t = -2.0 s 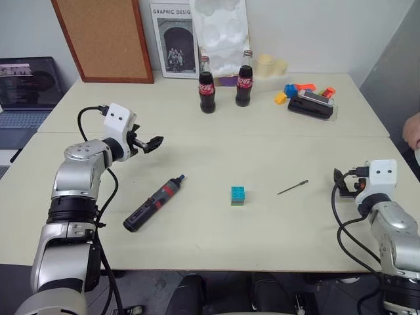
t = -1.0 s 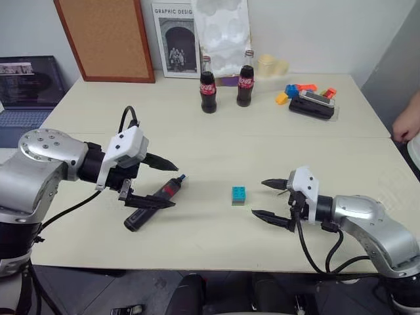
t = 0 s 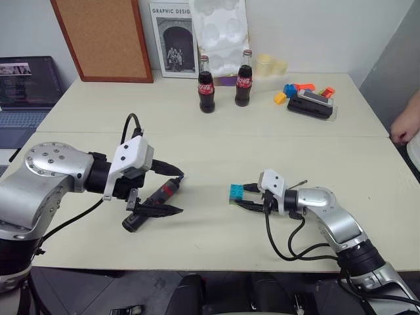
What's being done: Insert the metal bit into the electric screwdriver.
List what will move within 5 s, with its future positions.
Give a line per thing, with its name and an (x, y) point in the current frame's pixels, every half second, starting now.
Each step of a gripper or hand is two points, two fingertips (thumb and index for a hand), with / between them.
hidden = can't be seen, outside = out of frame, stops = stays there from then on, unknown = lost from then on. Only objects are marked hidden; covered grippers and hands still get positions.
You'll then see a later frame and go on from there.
teal-topped toy block stack: (236, 194) (267, 145) (327, 128) (326, 135) (326, 135) (335, 139) (333, 138) (329, 136) (323, 135) stops
black and red electric screwdriver: (153, 204) (152, 205) (146, 209) (146, 209) (146, 209) (155, 202) (153, 204) (148, 205) (144, 205) stops
left gripper: (184, 174)/(184, 210) (193, 157)/(196, 191) (214, 125)/(224, 156) (211, 129)/(222, 158) (166, 135)/(182, 159) (146, 171)/(166, 190) (150, 153)/(168, 171) (146, 154)/(163, 174) (152, 173)/(168, 196) (159, 173)/(173, 190) (159, 175)/(173, 192)
right gripper: (233, 201)/(237, 187) (261, 151)/(270, 142) (320, 129)/(330, 125) (316, 135)/(337, 131) (283, 144)/(303, 126) (233, 201)/(238, 169) (224, 209)/(236, 179) (211, 202)/(228, 174) (208, 199)/(226, 171) stops
human hand: (402, 142)/(395, 142) outside outside outside outside (409, 144)/(402, 144) (401, 139)/(394, 139) (397, 138)/(390, 138) (390, 136)/(383, 136) stops

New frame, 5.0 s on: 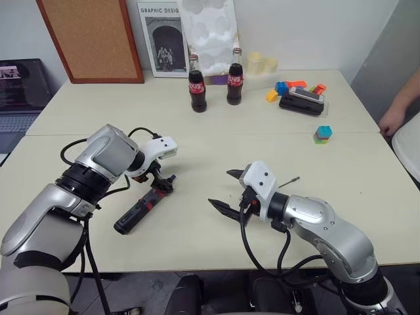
teal-topped toy block stack: (323, 135) (323, 135) (323, 135) (325, 135) (326, 136) (330, 137) (331, 138) (332, 138) (332, 138) (331, 138) (327, 138)
black and red electric screwdriver: (144, 205) (144, 205) (141, 202) (174, 177) (208, 151) (226, 155) (233, 161) (229, 165) stops
long metal bit: (285, 184) (285, 184) (285, 184) hidden hidden (291, 186) (292, 187) (293, 187) (292, 188) stops
left gripper: (159, 175)/(173, 192) (158, 178)/(172, 196) (162, 179)/(172, 190) (188, 152)/(197, 163) (214, 125)/(222, 135) (230, 130)/(240, 140) (239, 137)/(248, 147) (233, 140)/(241, 153) stops
right gripper: (208, 199)/(226, 171) (209, 199)/(226, 172) (209, 199)/(226, 172) (221, 199)/(239, 173) (234, 198)/(252, 173) (278, 187)/(299, 170) (315, 178)/(334, 164) (303, 195)/(299, 170) (305, 197)/(292, 172) (304, 198)/(287, 174) (299, 192)/(289, 176)
human hand: (388, 136)/(382, 136) (388, 136)/(382, 136) (388, 136)/(382, 136) (391, 137)/(384, 137) (394, 138)/(387, 138) (399, 141)/(391, 140) (400, 143)/(393, 141) (402, 144)/(395, 142) (400, 143)/(393, 142) (400, 143)/(393, 142) (394, 140)/(387, 139)

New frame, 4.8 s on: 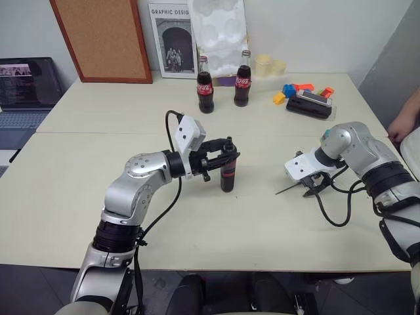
black and red electric screwdriver: (228, 165) (229, 168) (231, 169) (235, 174) (239, 180) (238, 179) (239, 180) (240, 185) (241, 189) (241, 191) (241, 196)
long metal bit: (291, 187) (287, 185) (287, 183) (284, 121) (276, 77) (261, 97) (258, 104) (252, 115) (250, 123) (248, 130) (246, 136)
left gripper: (232, 141)/(240, 154) (234, 144)/(242, 156) (237, 144)/(245, 156) (241, 149)/(248, 162) (245, 154)/(252, 168) (245, 155)/(251, 170) (246, 155)/(252, 170) (249, 160)/(253, 177) (250, 164)/(253, 183) (251, 167)/(253, 185) (253, 171)/(254, 190)
right gripper: (303, 196)/(287, 173) (294, 186)/(292, 179) (293, 184)/(292, 180) (283, 130)/(284, 126) (270, 93)/(271, 89) (256, 113)/(258, 108) (253, 120)/(255, 115) (247, 131)/(250, 126) (246, 138)/(248, 134) (244, 145)/(246, 140) (242, 150)/(245, 145)
human hand: (397, 142)/(390, 140) (389, 138)/(382, 137) (392, 140)/(386, 138) (399, 138)/(392, 136) (401, 137)/(394, 135) (395, 142)/(388, 140) (395, 142)/(388, 139) (395, 143)/(389, 140) (396, 143)/(390, 140) (397, 141)/(391, 141) (398, 138)/(393, 142)

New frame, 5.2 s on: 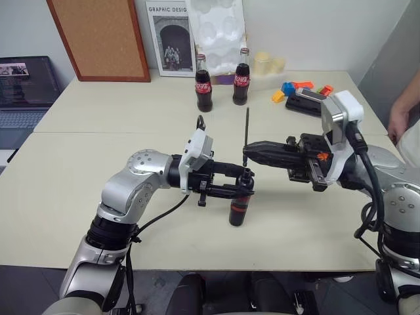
black and red electric screwdriver: (241, 198) (233, 209) (234, 201) (238, 180) (236, 180) (239, 165) (241, 151) stops
long metal bit: (246, 137) (247, 146) (244, 139) (249, 108) (248, 115) (259, 98) (271, 81) (265, 78) (249, 88) (245, 93) (246, 98)
left gripper: (253, 173)/(255, 192) (245, 188)/(245, 208) (246, 179)/(246, 198) (247, 156)/(253, 171) (243, 156)/(251, 172) (244, 141)/(254, 154) (245, 126)/(256, 136) (243, 128)/(254, 137) stops
right gripper: (243, 151)/(245, 146) (244, 159)/(246, 155) (240, 153)/(243, 149) (244, 123)/(247, 119) (245, 126)/(249, 123) (255, 111)/(259, 108) (265, 96)/(269, 92) (259, 92)/(264, 88) (246, 100)/(250, 97) (241, 104)/(246, 101) (242, 109)/(246, 106)

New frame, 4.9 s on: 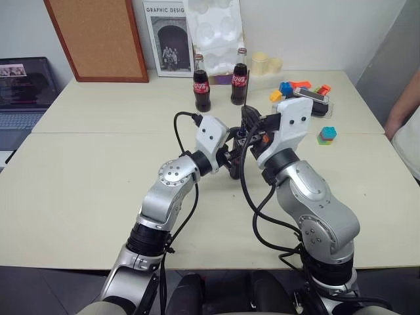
long metal bit: (245, 98) (247, 99) (247, 101) (247, 102) (249, 105) (246, 103) (246, 105) stops
right gripper: (241, 108)/(246, 106) (243, 109)/(248, 107) (243, 111)/(248, 109) (243, 113)/(247, 110) (243, 114)/(248, 112) (241, 114)/(247, 111) (241, 115)/(247, 113) (242, 115)/(247, 113) (240, 115)/(245, 112) (241, 117)/(246, 114) (240, 119)/(244, 116)
human hand: (392, 136)/(388, 140) (393, 136)/(389, 140) (395, 142)/(390, 141) (399, 146)/(393, 144) stops

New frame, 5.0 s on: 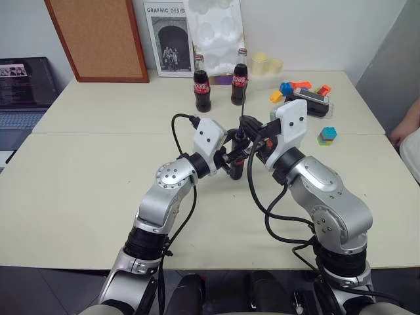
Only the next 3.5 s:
black and red electric screwdriver: (239, 154) (239, 154) (239, 154) (235, 151) (231, 148) (215, 140) (197, 158) (199, 165)
long metal bit: (243, 106) (244, 106) (245, 106) (242, 102) (240, 99) (231, 90) (237, 134) (245, 162)
left gripper: (241, 131)/(252, 140) (241, 131)/(252, 140) (241, 131)/(252, 140) (238, 127)/(249, 137) (235, 124)/(245, 134) (222, 116)/(231, 128) (214, 141)/(217, 157) (223, 154)/(221, 170)
right gripper: (240, 119)/(244, 116) (240, 121)/(245, 118) (237, 129)/(246, 124) (259, 123)/(278, 114) (281, 117)/(311, 104) (286, 123)/(319, 105) (270, 175)/(293, 153) (275, 181)/(302, 165)

